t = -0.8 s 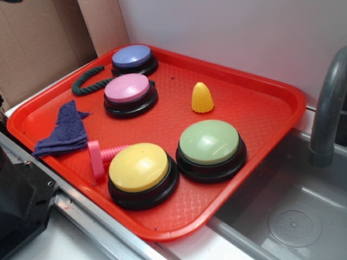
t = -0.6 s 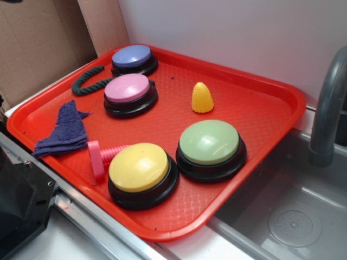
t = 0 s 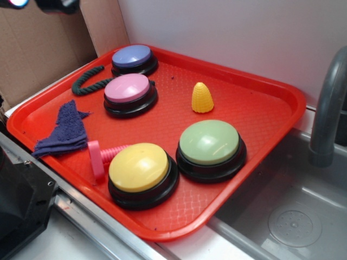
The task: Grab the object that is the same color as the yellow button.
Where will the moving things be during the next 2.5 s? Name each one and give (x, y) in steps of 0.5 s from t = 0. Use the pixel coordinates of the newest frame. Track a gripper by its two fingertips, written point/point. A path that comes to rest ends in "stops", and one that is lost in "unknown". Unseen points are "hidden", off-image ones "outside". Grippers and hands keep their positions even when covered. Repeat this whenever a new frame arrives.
robot's right gripper: (26, 9)/(67, 13) (100, 31)/(149, 25) (162, 69)/(208, 58) (186, 88)/(228, 80) (185, 100)/(225, 94) (190, 102)/(216, 97)

